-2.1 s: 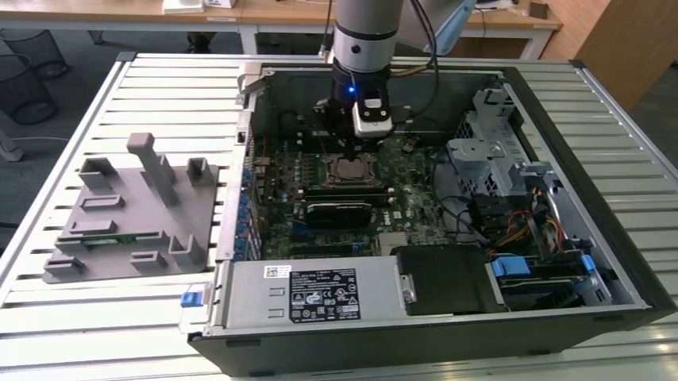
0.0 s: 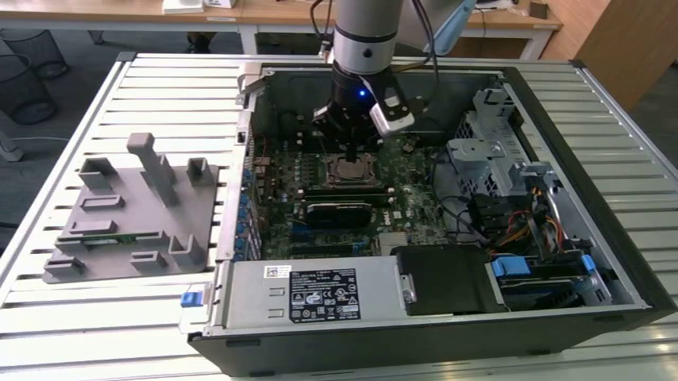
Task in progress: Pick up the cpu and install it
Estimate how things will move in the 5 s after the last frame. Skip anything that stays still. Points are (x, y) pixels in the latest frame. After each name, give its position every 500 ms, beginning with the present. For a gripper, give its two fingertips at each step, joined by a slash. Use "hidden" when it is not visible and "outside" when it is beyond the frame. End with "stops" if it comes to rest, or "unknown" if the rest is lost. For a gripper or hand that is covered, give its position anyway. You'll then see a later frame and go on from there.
gripper: (349, 164)/(349, 164) (349, 165)/(349, 165) (344, 164)/(343, 164) (336, 161)/(336, 161) (331, 156)/(331, 157) (326, 154)/(325, 154) (319, 151)/(318, 151) (309, 147)/(309, 147) (307, 144)/(307, 144) (307, 141)/(307, 141) (311, 139)/(311, 139)

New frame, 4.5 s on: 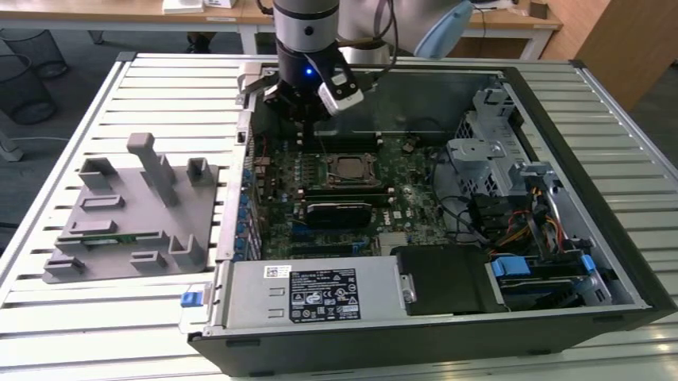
metal CPU socket lever: (321, 143) (323, 142) (327, 141) (337, 143) (346, 146) stops
gripper: (307, 141)/(307, 141) (311, 139)/(311, 139) (320, 139)/(320, 139) (326, 139)/(326, 139) (326, 137)/(326, 137) (327, 139)/(327, 139) (331, 141)/(330, 141) (334, 145)/(333, 145) (337, 146)/(337, 146) (342, 147)/(341, 147) (343, 147)/(343, 147)

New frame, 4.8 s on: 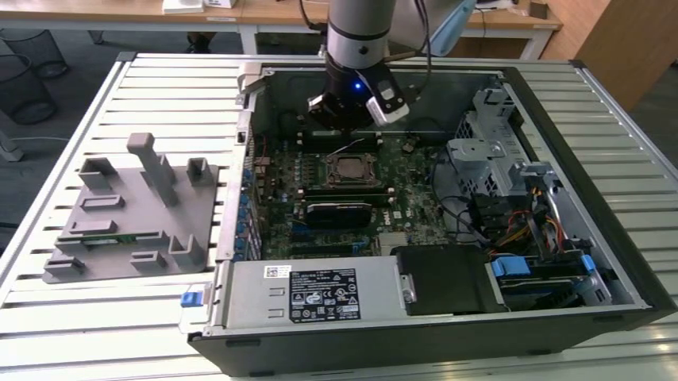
gripper: (343, 147)/(342, 147) (344, 147)/(344, 147) (346, 147)/(346, 147) (348, 147)/(348, 147) (350, 148)/(350, 148) (352, 149)/(352, 149) (353, 151)/(353, 151) (354, 153)/(353, 153) stops

